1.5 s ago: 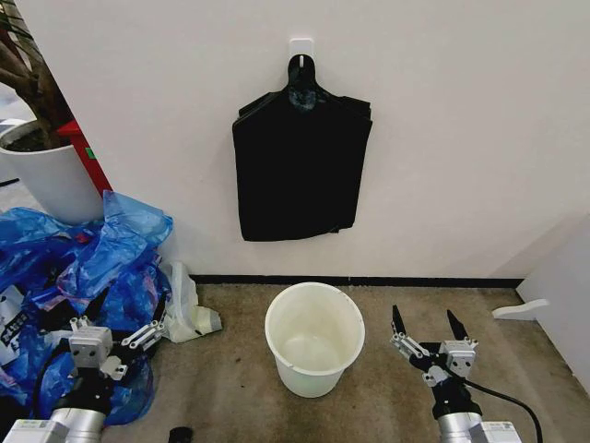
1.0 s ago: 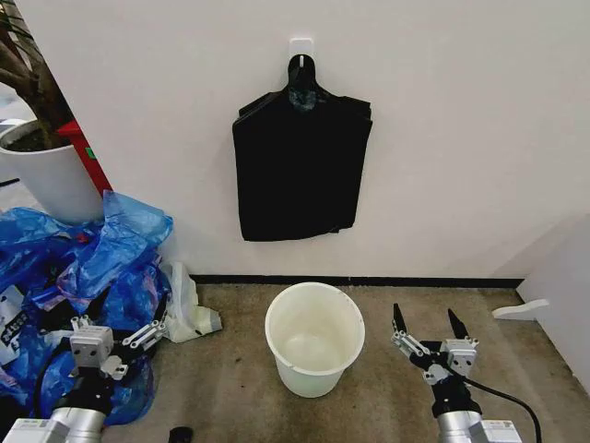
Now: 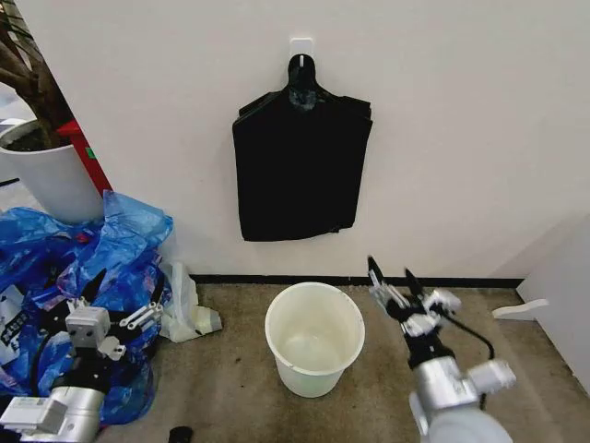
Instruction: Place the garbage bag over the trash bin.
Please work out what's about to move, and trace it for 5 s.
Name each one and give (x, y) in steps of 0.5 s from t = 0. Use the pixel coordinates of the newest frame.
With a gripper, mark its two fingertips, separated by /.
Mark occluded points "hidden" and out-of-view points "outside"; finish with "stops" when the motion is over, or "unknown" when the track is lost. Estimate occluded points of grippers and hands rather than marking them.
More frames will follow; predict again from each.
robot's left gripper: (102, 272)/(157, 276) (94, 260)/(151, 262) (89, 260)/(147, 262) (85, 258)/(145, 259) (82, 256)/(143, 256) (81, 256)/(142, 255) (80, 255)/(140, 253) stops
robot's right gripper: (402, 266)/(372, 259) (361, 218)/(354, 203) (329, 152)/(326, 126) (320, 128)/(317, 94) (317, 118)/(313, 84) (312, 101)/(310, 81) (306, 93)/(305, 88) (303, 94)/(303, 94) (305, 119)/(305, 119) (305, 145)/(304, 145) (306, 180)/(306, 180)

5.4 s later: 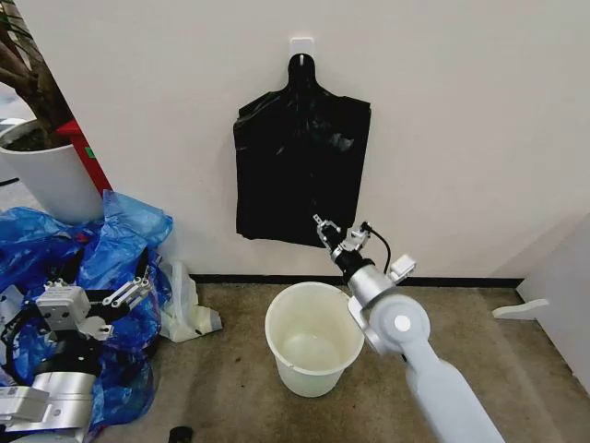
robot's left gripper: (79, 251)/(140, 250) (81, 250)/(142, 250) (83, 249)/(143, 249) (81, 247)/(142, 248) (94, 234)/(152, 237) (132, 173)/(186, 186) (187, 143)/(234, 162) (239, 129)/(283, 152) (263, 129)/(303, 154) (279, 141)/(315, 169) (291, 148)/(312, 162)
robot's right gripper: (310, 210)/(310, 210) (312, 240)/(312, 240) (310, 266)/(310, 266) (306, 274)/(306, 274) (310, 239)/(310, 239) (301, 238)/(301, 238) (302, 221)/(301, 221) (295, 218)/(294, 218) (294, 211)/(294, 211) (292, 210)/(292, 210) (299, 208)/(299, 208)

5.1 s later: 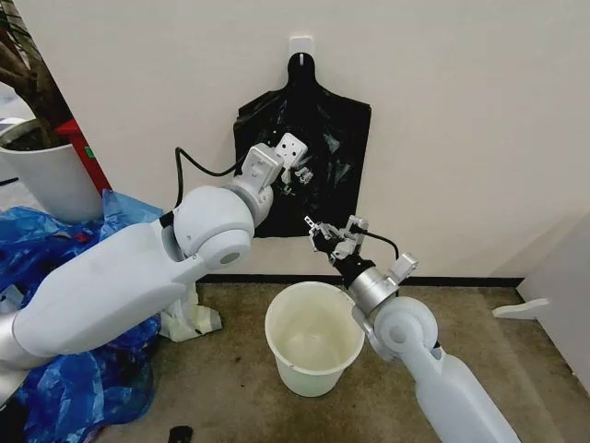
robot's left gripper: (293, 148)/(311, 161) (296, 150)/(297, 151) (279, 114)/(279, 114) (258, 121)/(258, 121) (245, 151)/(246, 151) (245, 160)/(245, 160) (248, 159)/(248, 159) (249, 156)/(249, 156) (250, 154)/(251, 154) stops
robot's right gripper: (300, 208)/(300, 208) (310, 206)/(309, 206) (319, 211)/(319, 211) (319, 212)/(309, 212) (352, 176)/(324, 176) (316, 144)/(284, 143) (321, 143)/(285, 140) (327, 139)/(291, 136) (338, 147)/(303, 150) (321, 134)/(285, 145) (325, 144)/(295, 150)

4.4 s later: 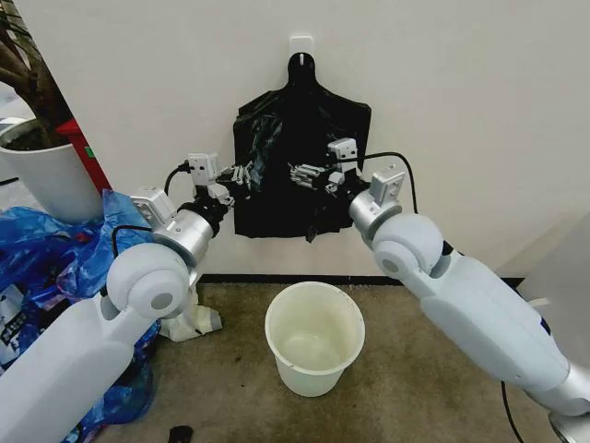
robot's right gripper: (323, 139)/(286, 150) (322, 140)/(292, 147) (332, 154)/(303, 161) (327, 157)/(316, 160) (328, 158)/(328, 158) (332, 140)/(332, 140) (337, 148)/(336, 148) (342, 124)/(318, 131) (345, 110)/(301, 136) (324, 121)/(288, 149) (328, 141)/(306, 156)

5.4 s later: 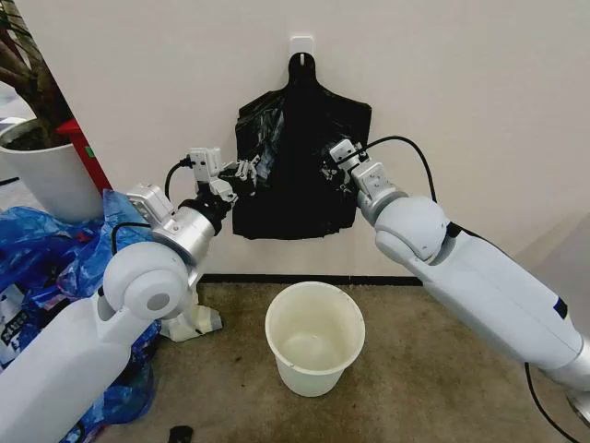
robot's right gripper: (337, 143)/(321, 154) (341, 147)/(341, 147) (343, 147)/(343, 147) (346, 132)/(346, 132) (354, 133)/(354, 133) (376, 124)/(351, 137) (364, 106)/(320, 140) (341, 108)/(305, 142) (340, 136)/(309, 160) (344, 135)/(332, 144) (354, 132)/(354, 132)

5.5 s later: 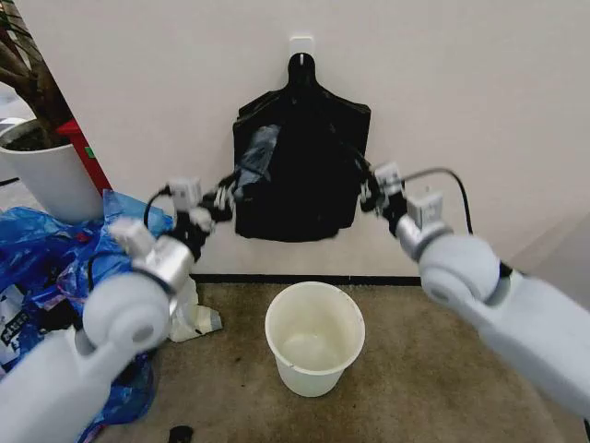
black garbage bag: (298, 177) (308, 197) (308, 232) (309, 262) (303, 278) (296, 287) (302, 296) (306, 292) (307, 291) (305, 299) (302, 307)
robot's left gripper: (234, 175)/(234, 175) (247, 163)/(247, 163) (275, 170)/(275, 170) (273, 205)/(273, 205) (269, 203)/(269, 203) (256, 207)/(256, 207) (260, 262)/(260, 262) (262, 261)/(262, 261) (267, 208)/(267, 208) (262, 243)/(263, 243) (271, 237)/(272, 237)
robot's right gripper: (358, 171)/(358, 171) (368, 152)/(367, 153) (385, 160)/(385, 160) (348, 216)/(348, 216) (344, 225)/(344, 225) (324, 255)/(323, 255) (338, 261)/(338, 261) (322, 284)/(322, 284) (352, 246)/(351, 245) (322, 283)/(322, 283) (315, 279)/(315, 279)

